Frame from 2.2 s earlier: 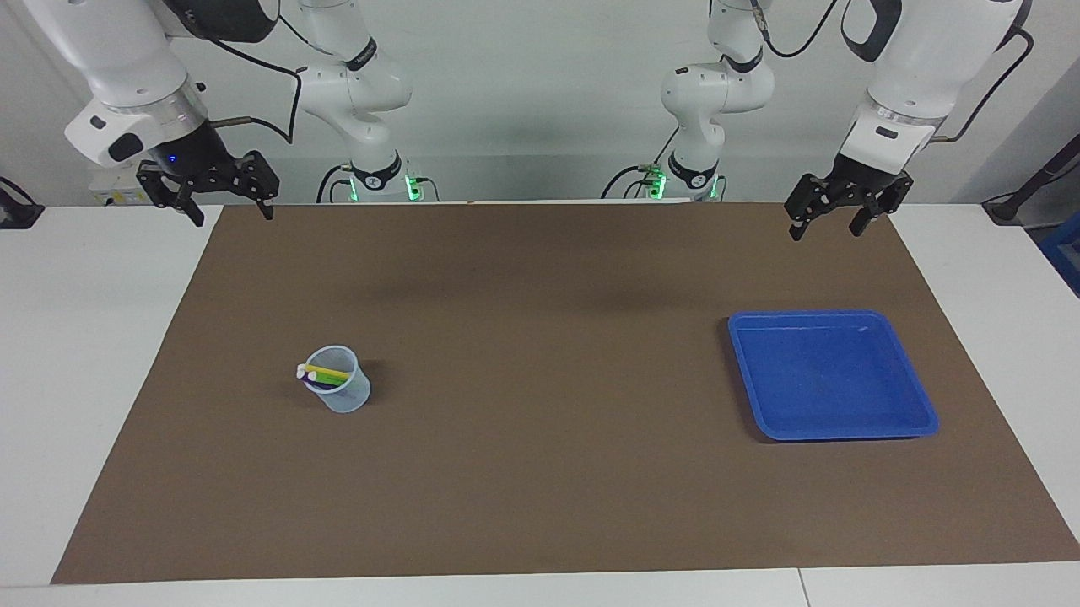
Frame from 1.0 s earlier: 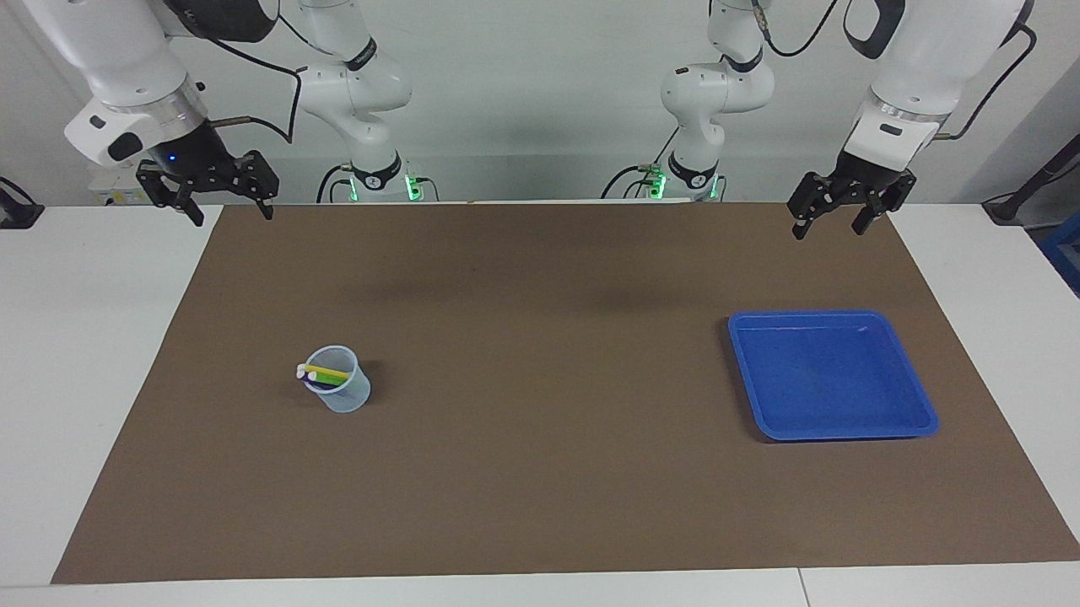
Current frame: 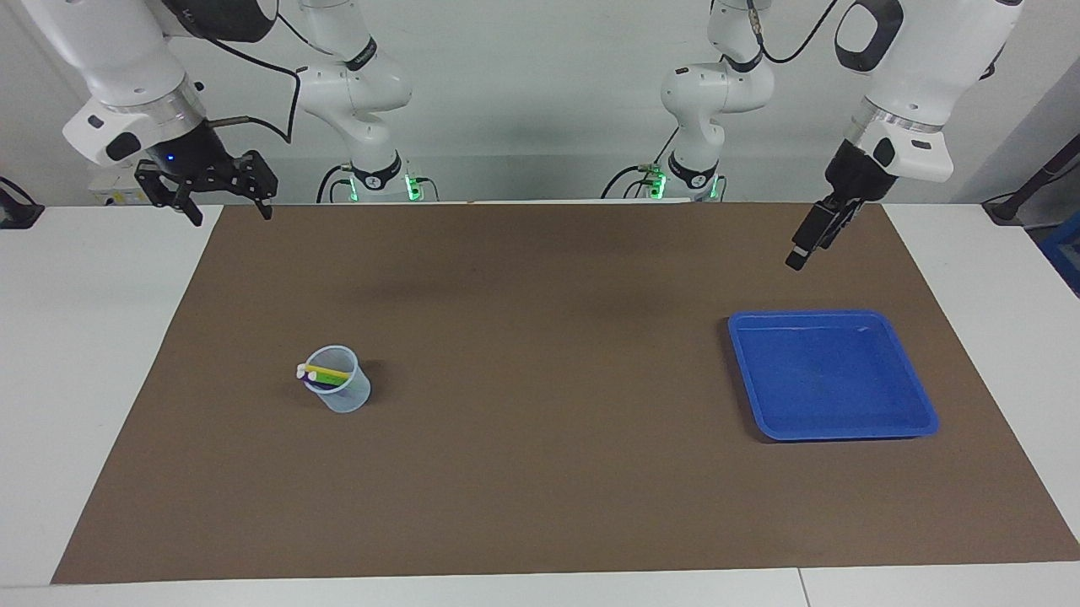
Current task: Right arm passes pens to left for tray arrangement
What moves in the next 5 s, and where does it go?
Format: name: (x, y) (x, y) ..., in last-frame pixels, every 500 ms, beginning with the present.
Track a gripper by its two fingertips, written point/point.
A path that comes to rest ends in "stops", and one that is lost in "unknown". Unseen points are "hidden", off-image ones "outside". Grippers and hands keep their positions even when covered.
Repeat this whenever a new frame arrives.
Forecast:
robot's left gripper: (797, 265)/(821, 245) (801, 273)/(806, 245) (794, 276)/(784, 244) (766, 282)/(750, 248) (740, 308)/(720, 273) (696, 334)/(676, 300) (683, 349)/(660, 315) stops
robot's right gripper: (201, 221)/(266, 215) (198, 220)/(262, 215) (198, 218)/(262, 213) (218, 246)/(278, 233) (249, 300)/(305, 282) (276, 348)/(325, 318) (288, 378)/(334, 342) (302, 395)/(343, 362) (313, 384)/(336, 365) stops

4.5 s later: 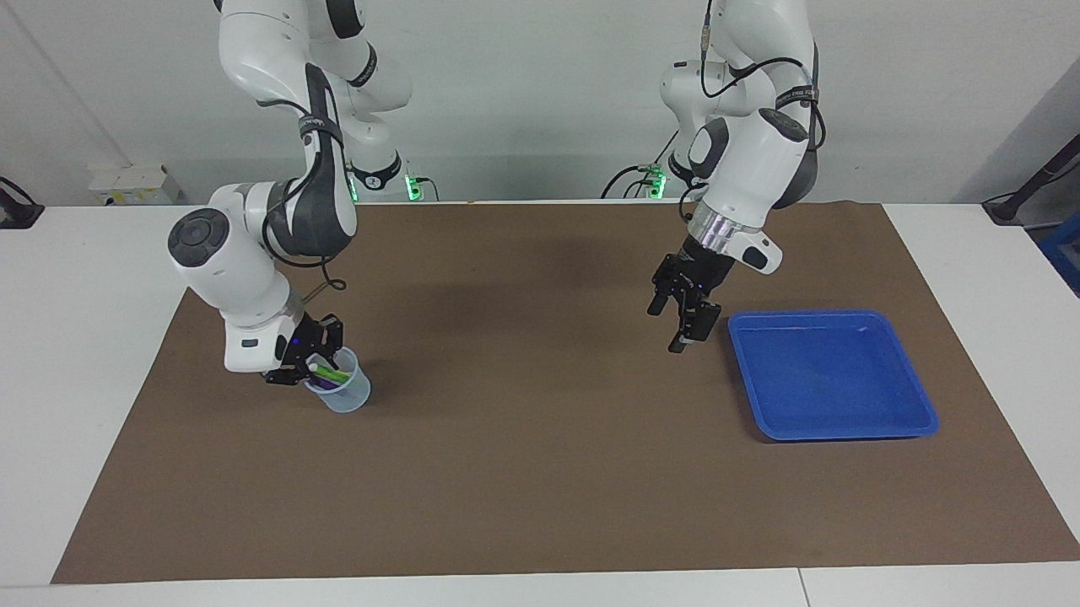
robot's right gripper: (318, 380)/(334, 367) (320, 378)/(332, 369) (306, 379)/(324, 367) (285, 374)/(305, 367) (287, 383)/(310, 380) (291, 384)/(315, 382) (290, 384)/(316, 382) (296, 383)/(320, 381) (302, 383)/(318, 382) (306, 382)/(326, 381) (307, 378)/(328, 377)

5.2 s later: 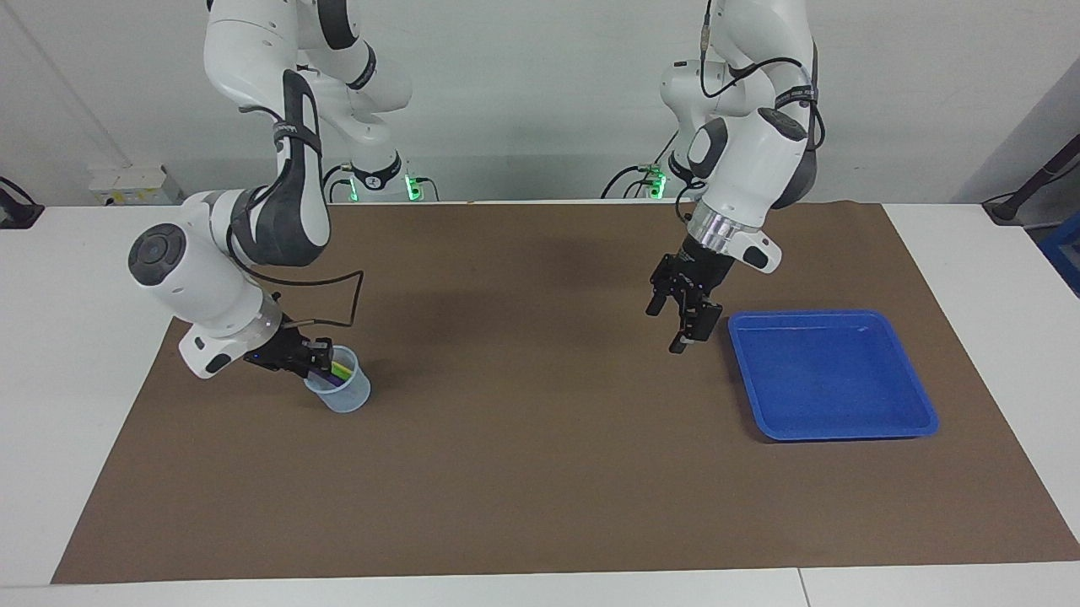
robot's right gripper: (307, 373)/(328, 372) (298, 363)/(323, 362) (283, 361)/(311, 360) (288, 368)/(316, 367) (295, 369)/(319, 369) stops

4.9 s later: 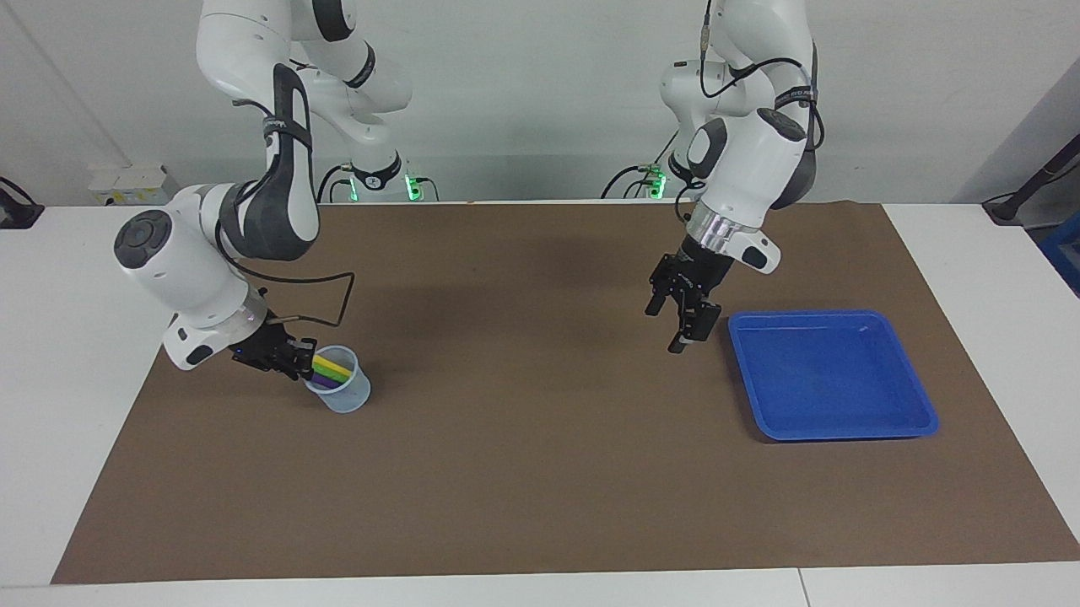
purple pen: (327, 383) (327, 378) (324, 346) (346, 307) (434, 299) (465, 299) (486, 300) stops
robot's left gripper: (675, 351)/(652, 317) (646, 343)/(629, 309) (627, 336)/(607, 302) (607, 332)/(582, 298) (562, 320)/(536, 284) (496, 288)/(481, 253) (505, 303)/(485, 268) (503, 320)/(483, 286) (488, 314)/(473, 285) (484, 313)/(474, 295) (489, 312)/(483, 299)
robot's right gripper: (299, 376)/(310, 375) (300, 366)/(311, 365) (293, 331)/(303, 330) (318, 291)/(329, 289) (407, 281)/(416, 280) (459, 281)/(468, 280) stops

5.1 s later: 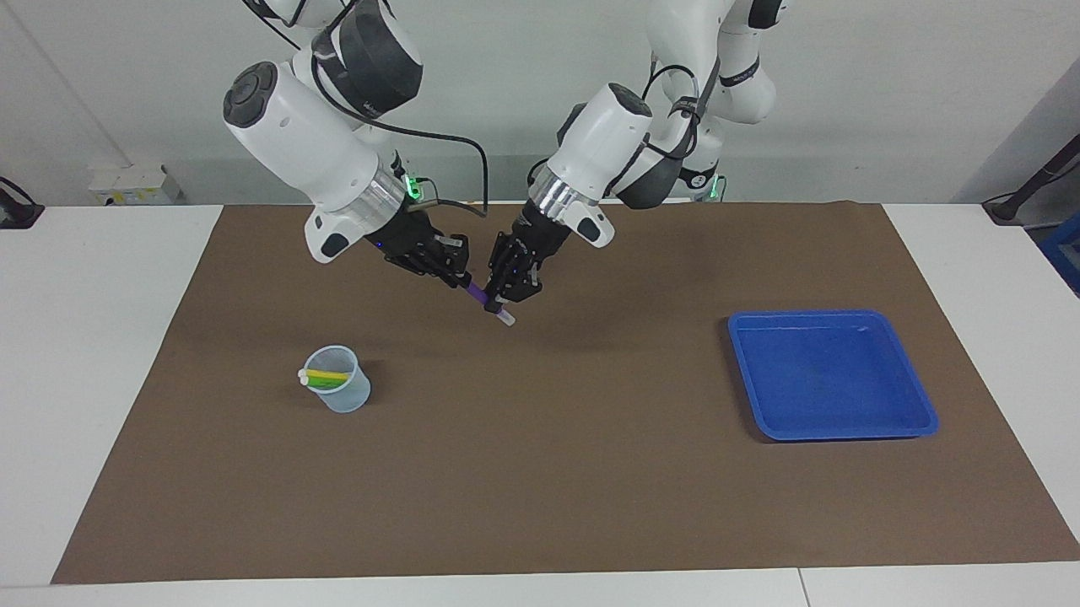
purple pen: (486, 300) (486, 300) (486, 300) (490, 302) (493, 302) (564, 319) (659, 333) (755, 335) (824, 342) (848, 352) (859, 364)
robot's left gripper: (490, 312)/(485, 301) (486, 310)/(482, 301) (487, 309)/(484, 303) (490, 311)/(488, 305) (492, 310)/(492, 304) (563, 330)/(564, 324) (661, 342)/(664, 336) (759, 343)/(765, 340) (827, 342)/(835, 341) (858, 372)/(866, 372) (881, 377)/(890, 377)
robot's right gripper: (458, 283)/(467, 282) (457, 283)/(466, 283) (457, 283)/(466, 283) (458, 283)/(469, 283) (414, 283)/(461, 282) (324, 313)/(378, 301) (304, 355)/(354, 331) (270, 376)/(317, 344) (278, 392)/(324, 360) (294, 398)/(328, 375) (300, 396)/(324, 379)

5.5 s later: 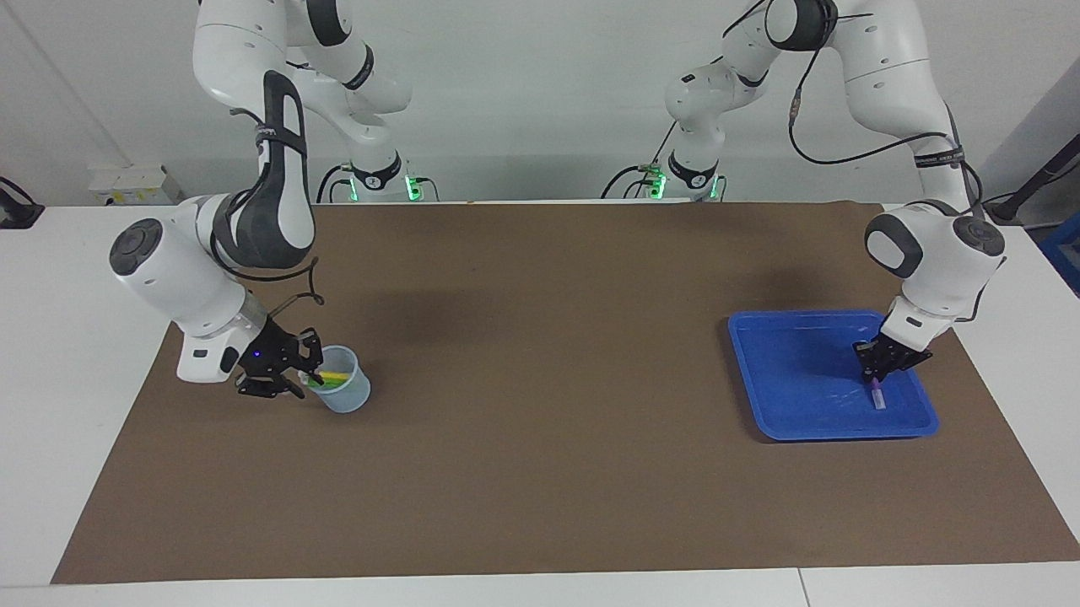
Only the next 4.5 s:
green pen: (331, 383) (331, 383) (331, 383) (332, 383) (334, 379) (329, 353) (326, 305) (379, 297) (443, 302) (473, 303)
robot's left gripper: (869, 380)/(878, 380) (862, 378)/(882, 378) (871, 365)/(917, 364) (854, 367)/(888, 353) (810, 365)/(828, 340) (742, 370)/(753, 336) (685, 365)/(690, 326) (633, 367)/(624, 323) (581, 343)/(560, 300) (534, 318)/(513, 276)
robot's right gripper: (302, 394)/(321, 381) (305, 391)/(321, 380) (306, 389)/(320, 380) (309, 384)/(318, 377) (311, 377)/(321, 370) (304, 347)/(313, 340) (300, 293)/(310, 287) (352, 285)/(362, 280) (421, 289)/(430, 285) (452, 290)/(462, 287)

